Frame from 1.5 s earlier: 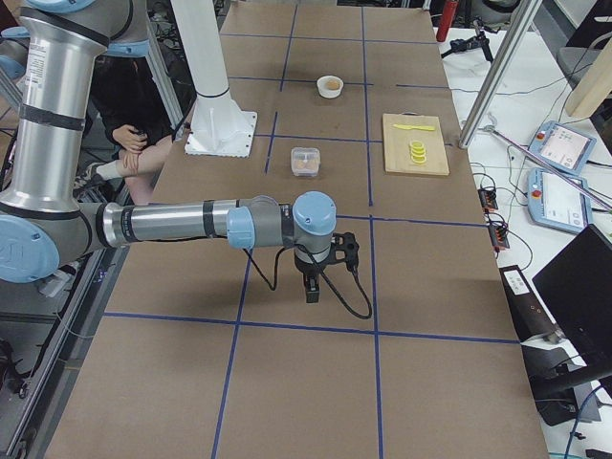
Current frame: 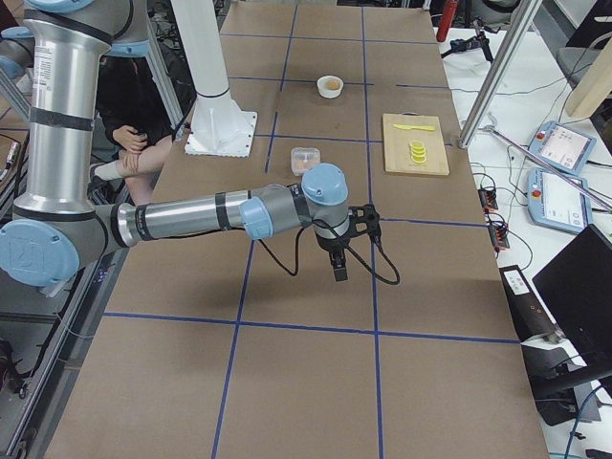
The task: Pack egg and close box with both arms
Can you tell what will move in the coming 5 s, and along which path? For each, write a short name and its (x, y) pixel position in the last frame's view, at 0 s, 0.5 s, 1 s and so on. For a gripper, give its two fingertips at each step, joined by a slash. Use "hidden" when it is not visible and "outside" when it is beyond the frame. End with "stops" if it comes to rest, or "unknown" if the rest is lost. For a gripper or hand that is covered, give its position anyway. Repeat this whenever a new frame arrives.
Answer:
robot's left gripper: outside/(361, 5) (359, 27)/(347, 30) (346, 52)/(338, 56) (339, 64)/(333, 70) (333, 74)/(328, 81) (333, 79)/(330, 86) (333, 81)/(329, 87) (331, 83)/(327, 90) stops

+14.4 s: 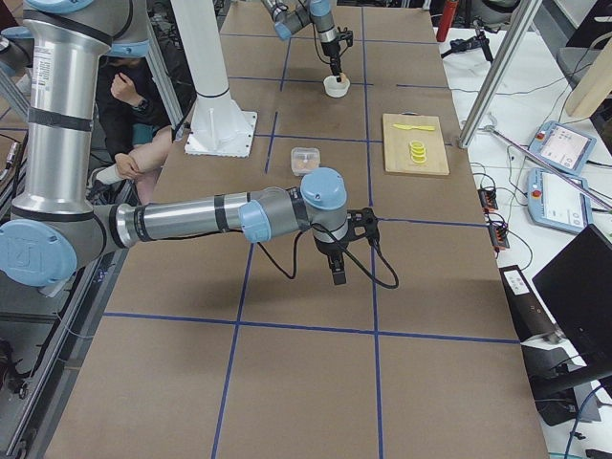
brown egg: (340, 77) (340, 77) (339, 77) (329, 85) (312, 104) (307, 124) (304, 140) (301, 144) (299, 149) (299, 152) (299, 155)
robot's left gripper: (339, 78)/(338, 85) (337, 75)/(335, 80) (337, 80)/(335, 81) (327, 92)/(326, 88) (309, 109)/(308, 102) (304, 130)/(303, 125) (302, 145)/(301, 140) (298, 152)/(297, 148) stops

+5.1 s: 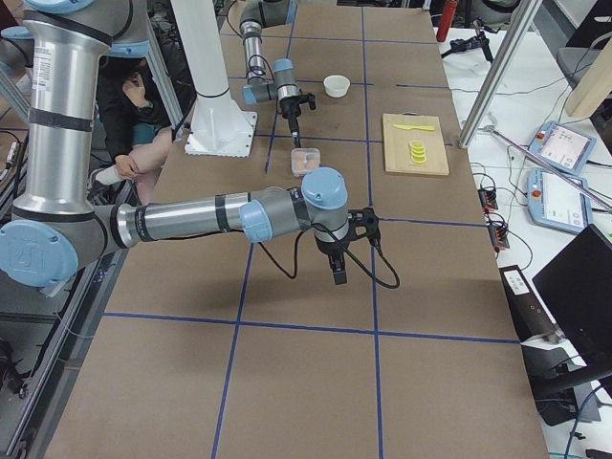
robot's left gripper: (298, 150)/(296, 145) (304, 136)/(301, 132) (329, 103)/(324, 107) (356, 60)/(348, 69) (372, 14)/(361, 25) (362, 3)/(354, 13) (349, 0)/(343, 8) outside stops
robot's right gripper: (334, 250)/(340, 280) (335, 249)/(341, 279) (335, 249)/(340, 279) (335, 249)/(340, 279) (334, 248)/(339, 279) (334, 248)/(339, 279) (334, 249)/(339, 279) (334, 242)/(339, 272) (326, 206)/(328, 232) (316, 185)/(315, 208) (309, 157)/(307, 178)

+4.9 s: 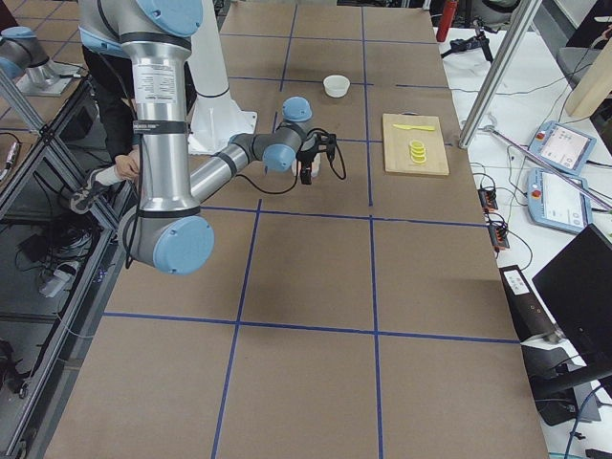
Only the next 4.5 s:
robot's right gripper: (310, 161)/(307, 181) (312, 140)/(310, 159) (325, 147)/(323, 166) (343, 182)/(347, 202) (344, 255)/(351, 284) (332, 293)/(337, 325) (326, 304)/(329, 336) (324, 310)/(326, 343) (326, 303)/(330, 336) (327, 301)/(331, 333)

